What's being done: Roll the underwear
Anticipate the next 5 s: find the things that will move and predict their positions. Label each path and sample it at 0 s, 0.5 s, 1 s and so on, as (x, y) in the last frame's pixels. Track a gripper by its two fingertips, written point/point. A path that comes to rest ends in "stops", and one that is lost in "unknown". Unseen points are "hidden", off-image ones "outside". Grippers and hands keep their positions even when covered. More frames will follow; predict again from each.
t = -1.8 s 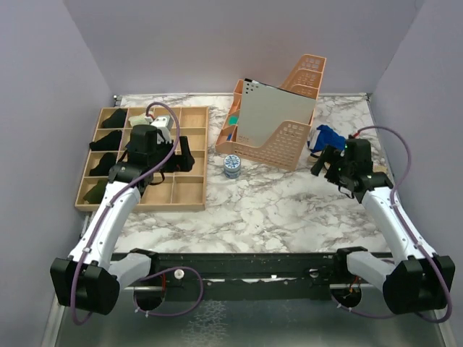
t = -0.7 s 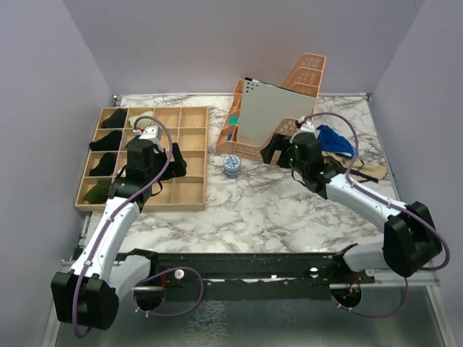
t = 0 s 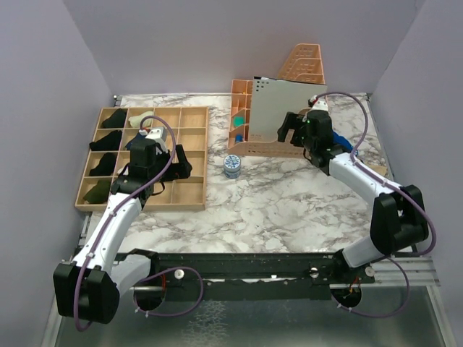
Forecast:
blue underwear with white trim: (334, 141) (333, 141) (333, 141) (333, 141) (333, 141) (333, 141) (349, 134) (336, 153) (305, 192) (304, 198) (304, 198)
robot's left gripper: (168, 169)/(191, 166) (169, 170)/(191, 167) (169, 170)/(192, 167) (169, 170)/(192, 167) (170, 170)/(193, 168) (170, 170)/(193, 168) (170, 169)/(193, 168) (170, 169)/(193, 167) (190, 168)/(210, 170) (246, 182)/(265, 188) (234, 157)/(255, 161)
robot's right gripper: (280, 131)/(303, 134) (275, 131)/(295, 133) (268, 138)/(288, 138) (314, 151)/(335, 157) (339, 145)/(353, 156) (343, 147)/(349, 152) (358, 128)/(358, 128) (353, 128)/(353, 128) (315, 169)/(315, 169) (314, 177)/(314, 177) (312, 178)/(312, 178)

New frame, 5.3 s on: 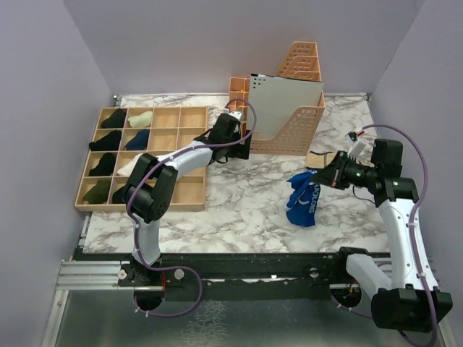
blue underwear with white trim: (303, 199) (277, 205) (255, 213) (255, 212) (259, 210) (287, 202) (289, 202) (289, 202) (283, 197) (270, 196) (262, 205)
robot's left gripper: (227, 149)/(248, 153) (222, 132)/(245, 136) (199, 167)/(221, 168) (213, 185)/(233, 188) (213, 191)/(233, 193) (226, 184)/(245, 186) (248, 173)/(264, 176) (257, 175)/(265, 177) (258, 175)/(258, 175) (230, 169)/(230, 169) (236, 179)/(236, 179)
robot's right gripper: (310, 178)/(310, 178) (270, 192)/(270, 192) (259, 189)/(276, 183) (278, 216)/(290, 219) (281, 195)/(281, 195) (309, 177)/(309, 177) (318, 183)/(318, 183) (315, 185)/(316, 185) (310, 182)/(310, 182) (304, 186)/(305, 186) (292, 185)/(293, 185)

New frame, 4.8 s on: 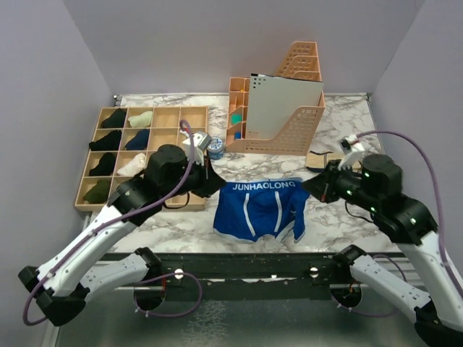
blue underwear with white trim: (260, 209) (266, 200) (266, 196) (265, 197) (265, 197) (269, 197) (273, 201) (273, 202) (272, 202) (268, 204) (266, 205)
robot's left gripper: (226, 182)/(226, 182) (237, 178)/(237, 178) (222, 156)/(244, 162) (228, 188)/(248, 195) (220, 200)/(239, 203) (220, 200)/(239, 203) (222, 197)/(240, 202) (220, 199)/(233, 203) (225, 202)/(226, 202) (211, 210)/(225, 213) (235, 181)/(256, 186)
robot's right gripper: (302, 183)/(302, 183) (302, 176)/(303, 176) (302, 166)/(318, 168) (304, 200)/(318, 206) (308, 207)/(310, 208) (317, 199)/(318, 199) (315, 195)/(323, 201) (299, 192)/(303, 194) (307, 190)/(312, 191) (306, 184)/(313, 186) (300, 202)/(307, 206)

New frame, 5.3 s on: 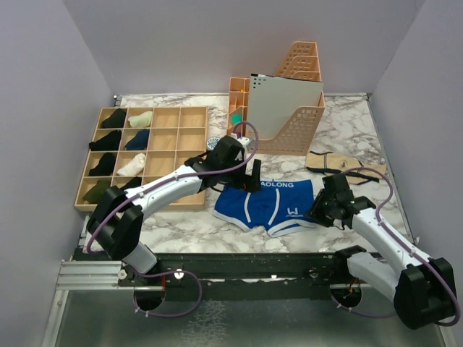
blue underwear with white trim: (266, 205) (266, 205) (267, 205) (268, 205) (276, 203) (276, 203) (276, 203) (277, 203) (279, 200) (273, 201) (262, 203)
robot's left gripper: (240, 183)/(261, 188) (235, 189)/(256, 194) (231, 190)/(253, 195) (229, 191)/(251, 196) (228, 189)/(250, 194) (227, 189)/(249, 194) (226, 190)/(248, 195) (225, 191)/(247, 196) (221, 188)/(243, 193) (211, 185)/(234, 188) (203, 183)/(226, 182)
robot's right gripper: (307, 216)/(313, 220) (321, 214)/(326, 219) (311, 213)/(318, 218) (316, 215)/(316, 215) (325, 205)/(328, 208) (316, 197)/(328, 203) (316, 195)/(325, 199) (318, 195)/(318, 195) (323, 182)/(323, 182) (296, 183)/(296, 183) (256, 193)/(256, 193)

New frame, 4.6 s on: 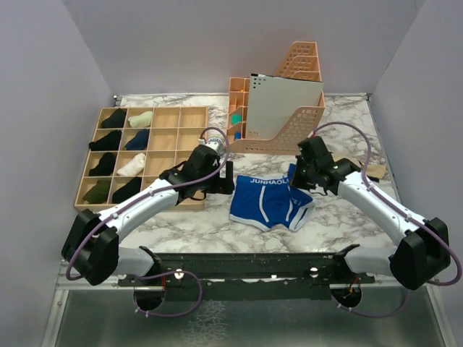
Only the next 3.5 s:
blue underwear with white trim: (272, 200) (260, 203) (258, 203) stops
robot's left gripper: (210, 185)/(233, 187) (203, 182)/(226, 182) (202, 183)/(225, 182) (204, 186)/(226, 186) (222, 204)/(241, 208) (227, 205)/(246, 208) (229, 202)/(248, 206) (237, 205)/(252, 212)
robot's right gripper: (290, 184)/(290, 184) (253, 193)/(253, 193) (243, 187)/(243, 187) (244, 183)/(255, 184) (276, 211)/(292, 215) (264, 217)/(277, 221) (269, 200)/(285, 203) (269, 179)/(285, 183)

